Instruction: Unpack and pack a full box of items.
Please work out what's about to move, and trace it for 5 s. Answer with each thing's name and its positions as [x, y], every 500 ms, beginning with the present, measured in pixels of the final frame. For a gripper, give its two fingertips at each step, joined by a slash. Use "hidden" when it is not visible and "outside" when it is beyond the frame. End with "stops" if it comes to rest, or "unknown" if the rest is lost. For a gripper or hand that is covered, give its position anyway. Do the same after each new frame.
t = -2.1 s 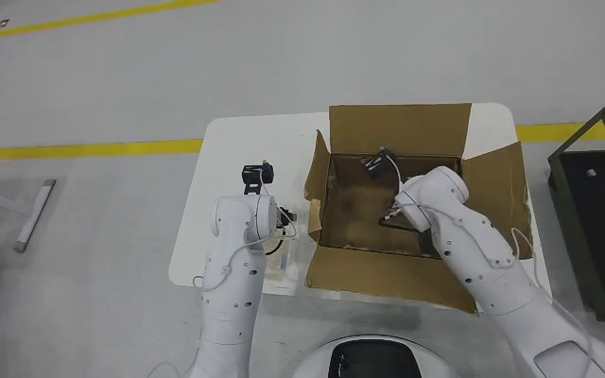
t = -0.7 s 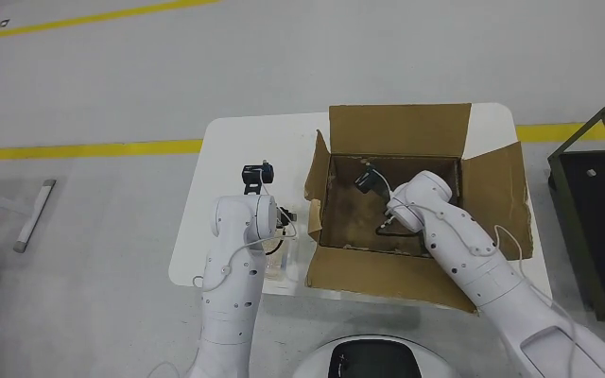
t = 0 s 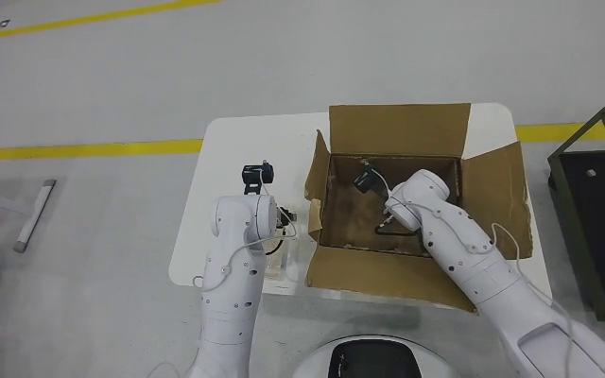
round metal flange: hidden [382, 190] [384, 184] [395, 160] [509, 116] [568, 127] [561, 174] [540, 214] hidden hidden hidden
robot's right gripper: [391, 207]/[397, 200] [378, 191]/[385, 185] [384, 181]/[387, 178] [387, 166]/[390, 162] [525, 99]/[522, 98] [575, 120]/[579, 122] [562, 168]/[573, 168] [543, 209]/[556, 209] [524, 230]/[536, 228] [512, 234]/[524, 233] [508, 235]/[521, 233]

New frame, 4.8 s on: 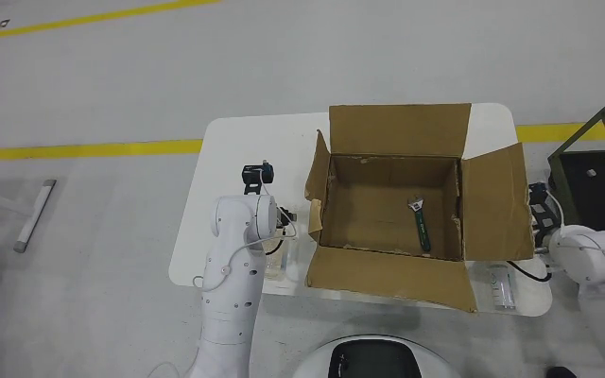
robot's right gripper: [510, 235]/[522, 233] [500, 235]/[527, 231] [547, 187]/[600, 189] [503, 144]/[504, 144] [416, 197]/[416, 196] [411, 200]/[411, 200] [413, 205]/[414, 205] [410, 209]/[424, 201] [408, 217]/[431, 203] [408, 222]/[430, 209] [403, 227]/[426, 214]

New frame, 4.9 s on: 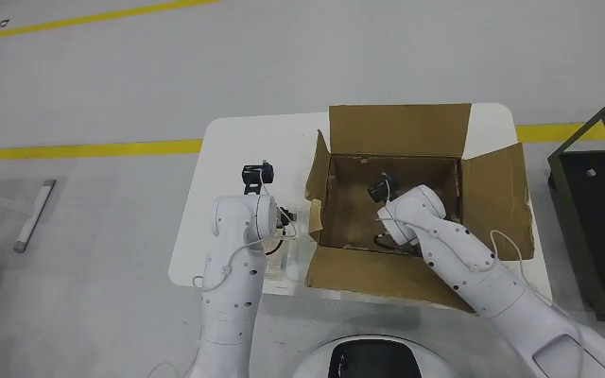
robot's right gripper: [402, 229]/[424, 216] [413, 224]/[433, 213] [410, 228]/[416, 224] [392, 224]/[401, 219] [394, 222]/[411, 207] [396, 225]/[410, 213] [398, 230]/[412, 217] [401, 229]/[408, 222] [394, 223]/[397, 221] [385, 208]/[388, 207] [385, 204]/[386, 203]

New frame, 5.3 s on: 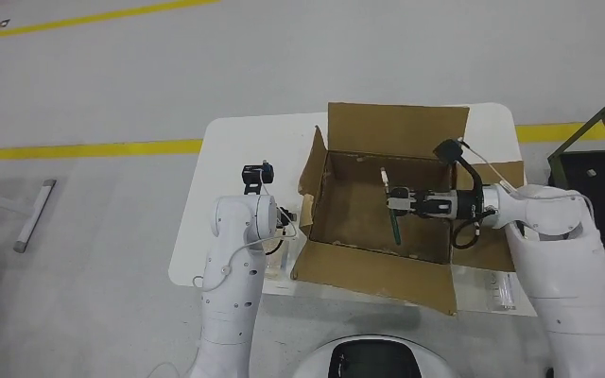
green-handled adjustable wrench: [390, 206] [434, 180] [481, 184] [528, 187] [576, 191] [541, 237] [531, 249] [523, 255] [517, 258] [512, 261] [510, 263]
robot's right gripper: [386, 204]/[386, 203] [430, 177]/[428, 176] [516, 163]/[510, 163] [563, 139]/[559, 138] [573, 187]/[573, 186] [535, 234]/[538, 233] [523, 246]/[526, 245] [512, 255]/[515, 254] [504, 255]/[507, 253] [504, 252]/[507, 251] [499, 251]/[511, 245]

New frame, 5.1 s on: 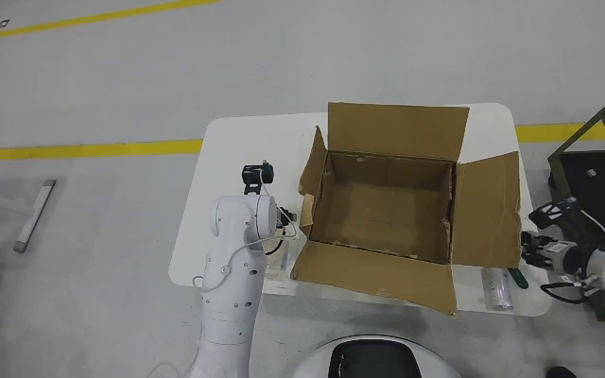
clear plastic bottle with white cap: [273, 246] [273, 246] [273, 246] [273, 246] [273, 246] [273, 246] [273, 246] [274, 246] [274, 246] [273, 244] [263, 232]
robot's left gripper: [245, 218]/[299, 218] [245, 218]/[299, 218] [245, 218]/[299, 218] [245, 218]/[299, 218] [236, 218]/[290, 225] [236, 232]/[285, 253] [239, 234]/[287, 254] [243, 239]/[290, 256] [249, 241]/[293, 258] [263, 247]/[286, 255] [251, 233]/[275, 240]
robot's right gripper: [504, 247]/[516, 241] [567, 167]/[567, 167] [599, 139]/[600, 139] [603, 134]/[603, 134] [589, 140]/[590, 140] [586, 140]/[587, 140] [582, 139]/[582, 139] [580, 142]/[581, 142] [575, 144]/[576, 144] [575, 144]/[576, 144] [535, 154]/[582, 143]

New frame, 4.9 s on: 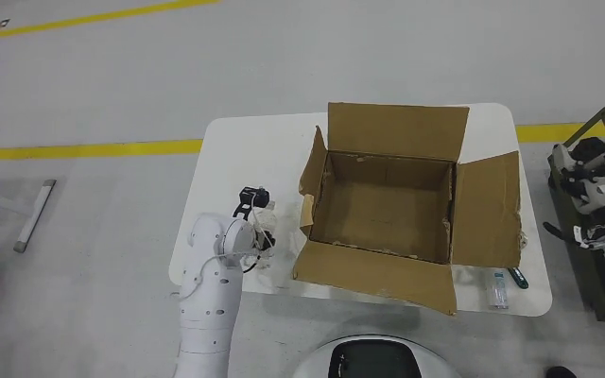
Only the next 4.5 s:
open cardboard box: [387, 207] [387, 207] [385, 207] [379, 210] [370, 215] [365, 218] stops
clear plastic bottle with white cap: [264, 235] [260, 220] [257, 211] [255, 212] [243, 202] [248, 191] [292, 195] [315, 196] [311, 195] [290, 195]
robot's left gripper: [252, 237]/[276, 243] [253, 215]/[278, 224] [249, 212]/[275, 221] [249, 212]/[275, 221] [229, 200]/[257, 207] [241, 177]/[271, 191] [309, 190]/[333, 214] [316, 193]/[340, 215] [299, 192]/[324, 199] [282, 197]/[307, 202]
robot's right gripper: [550, 147]/[584, 140] [512, 174]/[548, 168] [480, 194]/[495, 191] [487, 192]/[487, 192] [462, 190]/[462, 190] [456, 180]/[475, 176] [498, 168]/[537, 160] [506, 177]/[548, 165] [515, 173]/[559, 161] [518, 173]/[565, 159]

